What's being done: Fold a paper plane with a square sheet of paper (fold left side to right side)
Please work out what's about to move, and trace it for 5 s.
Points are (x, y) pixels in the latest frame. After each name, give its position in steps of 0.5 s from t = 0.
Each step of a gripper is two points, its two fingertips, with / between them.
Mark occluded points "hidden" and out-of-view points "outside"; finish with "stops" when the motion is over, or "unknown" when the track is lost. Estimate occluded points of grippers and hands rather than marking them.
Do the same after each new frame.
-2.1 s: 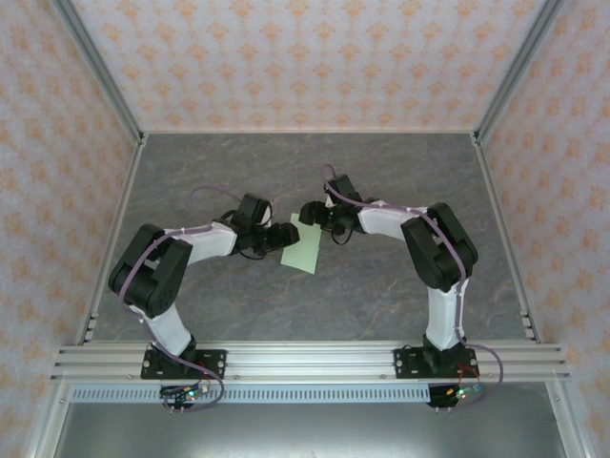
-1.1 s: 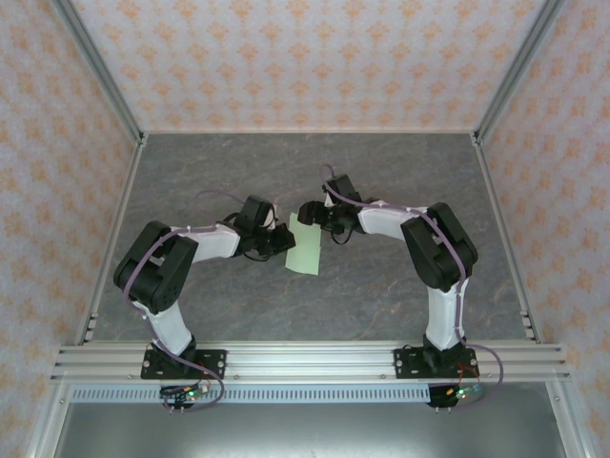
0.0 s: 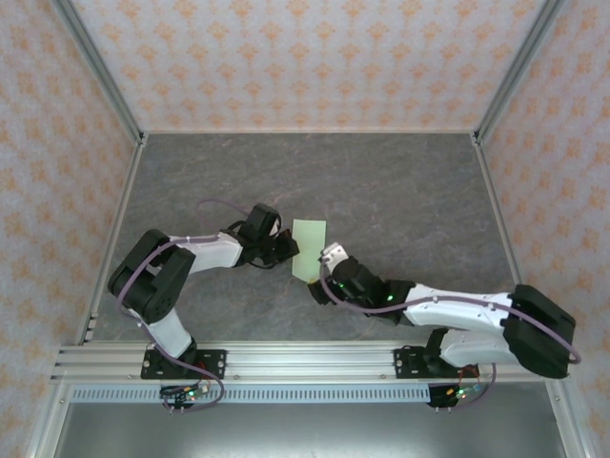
robot's left gripper: (297, 252)/(298, 252) (298, 250)/(298, 249) (298, 250)/(298, 250) (297, 250)/(298, 250) (288, 255)/(298, 250) (275, 239)/(287, 236) (311, 230)/(317, 228) (314, 237)/(319, 236) stops
robot's right gripper: (314, 280)/(336, 264) (294, 287)/(313, 267) (288, 282)/(303, 264) (299, 270)/(299, 269) (299, 274)/(299, 273) (299, 278)/(300, 277) (300, 278)/(300, 277) (300, 276)/(301, 275) (307, 267)/(307, 267) (314, 262)/(314, 262) (313, 257)/(313, 257)

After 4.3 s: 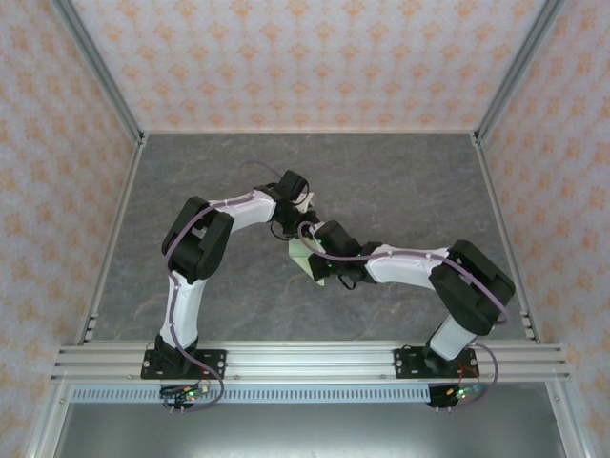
robot's left gripper: (315, 237)/(319, 236) (316, 237)/(320, 237) (316, 237)/(319, 237) (316, 237)/(319, 237) (316, 237)/(319, 237) (316, 237)/(319, 237) (316, 237)/(320, 236) (306, 231)/(316, 230) (291, 220)/(301, 218) (288, 239)/(293, 237) (299, 248)/(304, 247)

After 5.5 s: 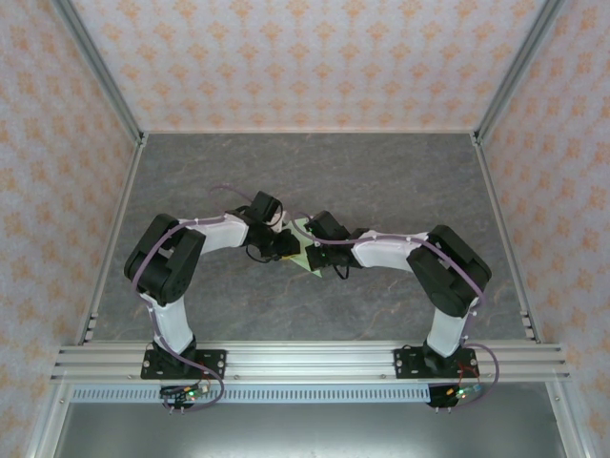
robot's left gripper: (294, 255)/(299, 254) (294, 255)/(298, 254) (294, 256)/(298, 254) (294, 256)/(298, 254) (294, 256)/(298, 254) (294, 256)/(298, 254) (294, 256)/(298, 254) (294, 256)/(298, 254) (291, 254)/(296, 252) (294, 227)/(301, 225) (298, 231)/(305, 230)
robot's right gripper: (314, 256)/(314, 256) (316, 255)/(324, 252) (307, 260)/(318, 260) (302, 270)/(312, 271) (302, 272)/(312, 273) (308, 263)/(320, 263) (312, 264)/(323, 264) (309, 263)/(317, 264) stops

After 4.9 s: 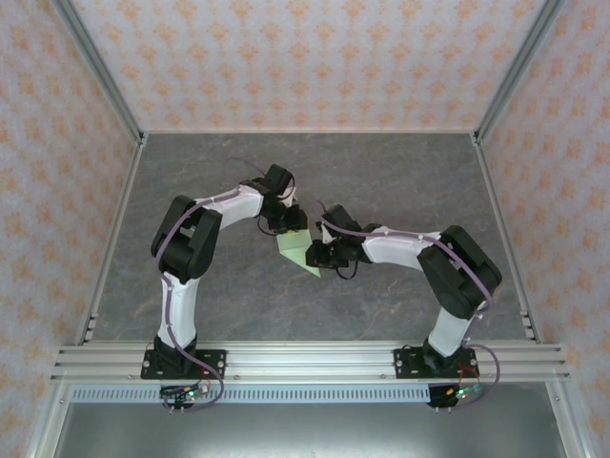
robot's left gripper: (298, 231)/(305, 229) (298, 231)/(305, 230) (298, 231)/(305, 230) (298, 231)/(305, 230) (298, 231)/(305, 230) (299, 231)/(305, 230) (300, 212)/(309, 211) (275, 236)/(280, 235) (293, 251)/(298, 250) (296, 254)/(301, 252) (294, 257)/(298, 256)

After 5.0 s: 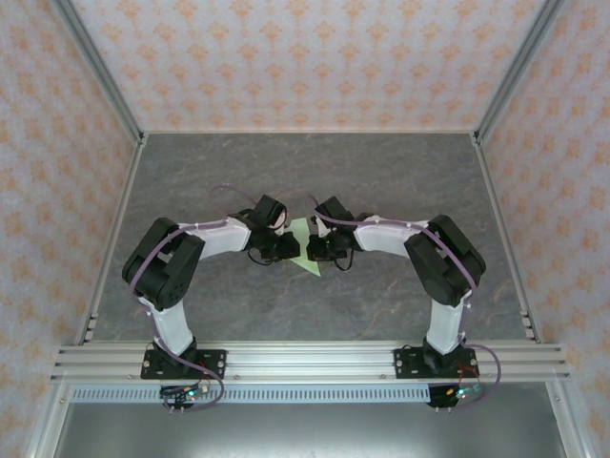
robot's right gripper: (311, 257)/(314, 257) (313, 254)/(323, 253) (308, 260)/(318, 260) (302, 269)/(311, 270) (305, 269)/(314, 270) (307, 271)/(315, 272) (319, 277)/(328, 278) (308, 261)/(309, 261) (311, 266)/(311, 266) (312, 271)/(312, 271) (305, 266)/(306, 267)

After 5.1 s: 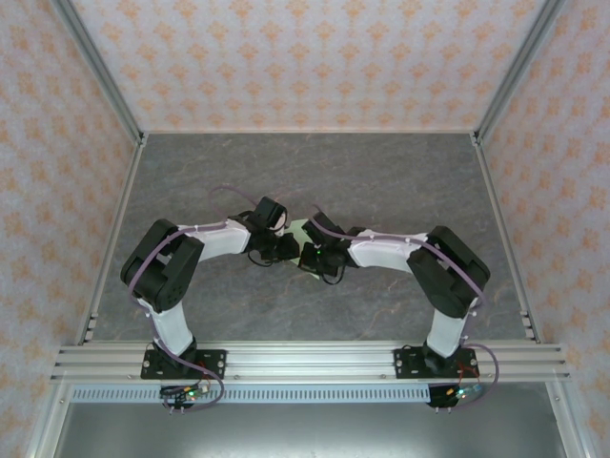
robot's left gripper: (293, 257)/(297, 256) (293, 257)/(297, 256) (293, 257)/(297, 256) (293, 257)/(298, 256) (292, 254)/(296, 254) (301, 262)/(302, 262) (304, 267)/(305, 266) (302, 266)/(304, 266) (295, 258)/(296, 258) (282, 249)/(283, 248) (262, 249)/(273, 244)
robot's right gripper: (305, 267)/(306, 268) (307, 270)/(307, 270) (324, 282)/(325, 282) (312, 266)/(313, 266) (315, 271)/(316, 271) (315, 271)/(316, 272) (315, 271)/(316, 272) (315, 272)/(316, 272) (315, 271)/(315, 271) (314, 271)/(315, 272) (317, 266)/(321, 266)

